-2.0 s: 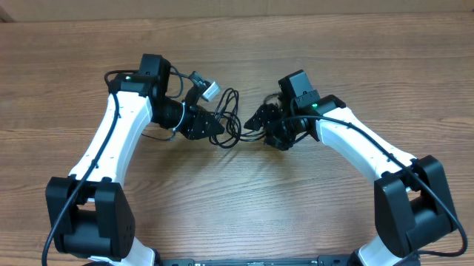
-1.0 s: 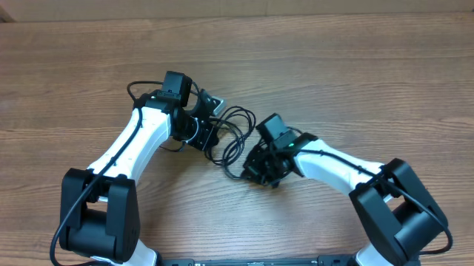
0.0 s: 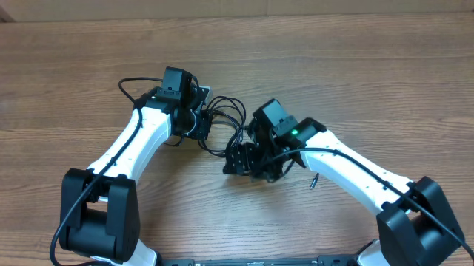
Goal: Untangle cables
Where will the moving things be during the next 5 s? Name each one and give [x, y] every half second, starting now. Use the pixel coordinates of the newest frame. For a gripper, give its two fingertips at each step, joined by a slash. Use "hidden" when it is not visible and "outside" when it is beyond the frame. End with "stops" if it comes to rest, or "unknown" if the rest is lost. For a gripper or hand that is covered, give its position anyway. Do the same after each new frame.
robot's right gripper: [227, 171]/[250, 175] [224, 130]/[244, 129] [219, 117]/[236, 112] [216, 118]/[233, 110] [217, 118]/[234, 110] [213, 131]/[226, 125] [209, 138]/[219, 134] [205, 141]/[216, 134] [218, 138]/[218, 138] [215, 137]/[215, 137] [239, 126]/[239, 126]

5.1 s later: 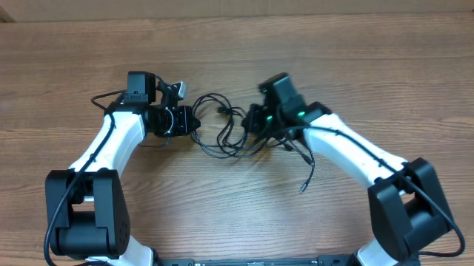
black cable with silver USB plug: [225, 132] [232, 137] [231, 137] [227, 94] [230, 95] [236, 108] [237, 109] [243, 96] [241, 100] [241, 109] [237, 108]
thin black cable with black plugs: [233, 134] [241, 137] [238, 136] [234, 98] [236, 99] [240, 111] [241, 112] [250, 103] [251, 105] [248, 113] [244, 113]
long black cable with small silver plugs: [250, 140] [258, 142] [257, 142] [254, 111] [255, 110] [257, 116] [258, 116] [289, 111] [285, 109] [275, 117] [265, 119]
robot's left gripper: [199, 124]/[199, 124] [200, 124]/[200, 124] [200, 125]/[200, 125] [202, 77]/[202, 77] [220, 86]/[220, 86] [228, 94]/[228, 94] [235, 98]/[235, 98] [234, 96]/[234, 97] [231, 97]/[231, 97] [228, 96]/[228, 96] [227, 89]/[227, 89]
robot's right gripper: [248, 124]/[248, 124] [288, 142]/[290, 144] [284, 141]/[294, 151] [291, 126]/[304, 136] [272, 113]/[276, 117] [224, 113]/[244, 116] [229, 116]/[258, 123] [292, 95]/[318, 112] [334, 98]/[355, 122] [332, 118]/[351, 140] [288, 143]/[290, 144]

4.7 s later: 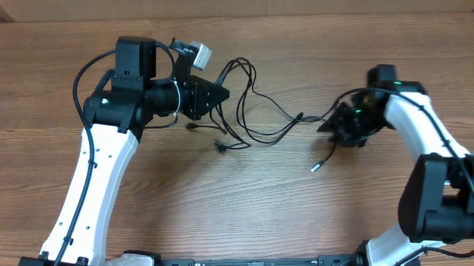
black cable with silver USB plug: [241, 113] [234, 105] [234, 105] [236, 112] [230, 66] [230, 55] [232, 81] [228, 100] [226, 108] [226, 109] [225, 112]
thin black cable with black plugs: [247, 116] [242, 110] [241, 110] [244, 116] [243, 75] [245, 57] [245, 77] [242, 98] [241, 109] [241, 111] [242, 114]
long black cable with small silver plugs: [270, 120] [261, 117] [259, 115] [268, 118] [259, 90] [253, 72] [253, 82] [251, 96] [251, 103] [250, 104] [249, 107]
robot's left gripper: [227, 92]/[227, 92] [223, 84]/[223, 84] [225, 90]/[225, 90] [233, 100]/[233, 101] [205, 21]/[205, 21] [248, 80]/[248, 80] [239, 127]/[239, 127] [228, 155]/[234, 159] [226, 138]/[245, 149] [249, 99]/[260, 102] [265, 147]/[274, 150]
robot's right gripper: [318, 134]/[324, 139] [269, 145]/[271, 147] [255, 135]/[258, 136] [280, 99]/[287, 104] [308, 127]/[318, 136] [312, 134]/[318, 139] [317, 132]/[325, 139] [325, 132]/[336, 142] [322, 129]/[338, 144] [332, 128]/[351, 146] [348, 133]/[366, 152]

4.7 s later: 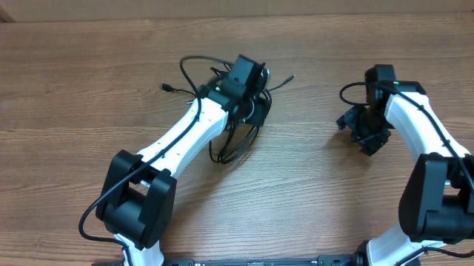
black cable with silver USB plug: [226, 109] [224, 114] [222, 119] [221, 122] [221, 122] [221, 122] [221, 122] [221, 122] [221, 122] [220, 120] [220, 115]
thin black cable with black plugs: [241, 111] [243, 115] [245, 120] stops
long black cable with small silver plugs: [250, 104] [249, 110] [247, 115] stops
robot's left gripper: [255, 111]/[265, 114] [263, 164]/[275, 170] [259, 148]/[274, 157] [248, 162]/[259, 169] [246, 159]/[256, 165] [243, 162]/[256, 170] [247, 167]/[260, 176] [251, 165]/[262, 173] [252, 166]/[259, 172] [253, 170]/[253, 170] [254, 141]/[254, 141]
robot's right gripper: [343, 131]/[361, 150] [348, 133]/[366, 152] [348, 133]/[367, 152] [334, 134]/[353, 152] [291, 155]/[309, 170] [278, 156]/[296, 172] [272, 154]/[289, 171] [275, 153]/[291, 171] [275, 153]/[291, 171] [275, 153]/[291, 171] [271, 150]/[284, 167]

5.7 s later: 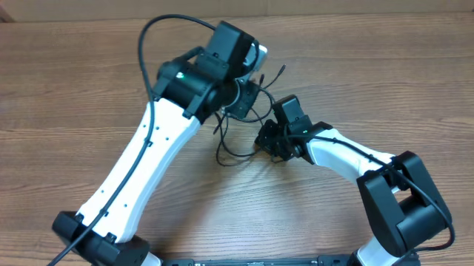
black cable with silver USB plug: [224, 100] [178, 61] [70, 96] [65, 81] [86, 53] [56, 88] [45, 99] stops
thin black cable with black plugs: [245, 120] [244, 118] [241, 118] [241, 118] [241, 118] [241, 118] [241, 118] [241, 118] [238, 120] stops
long black cable with small silver plugs: [243, 115] [234, 115] [234, 115] [234, 114] [234, 114] [234, 113] [234, 113] [234, 113] [232, 109] stops
robot's left gripper: [240, 92]/[240, 92] [159, 29]/[159, 29] outside [15, 32]/[16, 32] [45, 11]/[45, 11] [27, 96]/[27, 96] [35, 126]/[35, 126] [32, 133]/[39, 108] [108, 101]/[120, 87] [151, 90]/[166, 84] [191, 99]/[210, 97]
robot's right gripper: [258, 142]/[259, 143] [262, 142]/[262, 142] [263, 141]/[263, 141] [263, 141]/[264, 141] [263, 140]/[264, 141] [262, 139]/[264, 140] [262, 139]/[264, 140] [261, 138]/[265, 141] [253, 141]/[253, 141] [242, 136]/[263, 146] [248, 131]/[270, 143]

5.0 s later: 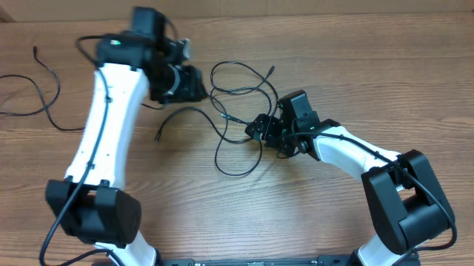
thin black cable with black plugs: [236, 123] [236, 123] [236, 123] [236, 123] [236, 123] [235, 122] [233, 118] [211, 104] [149, 83] [122, 105] [122, 140]
robot's left gripper: [191, 99]/[210, 97] [218, 120]/[237, 119] [225, 124]/[244, 123] [227, 119]/[246, 118] [228, 120]/[247, 119] [226, 119]/[247, 116] [237, 122]/[237, 122] [218, 69]/[218, 69] [115, 33]/[116, 32] [66, 71]/[66, 71] [74, 114]/[74, 114]
robot's right gripper: [248, 131]/[270, 143] [265, 129]/[269, 131] [265, 122]/[269, 124] [261, 118]/[273, 125] [261, 116]/[271, 123] [263, 119]/[269, 123] stops

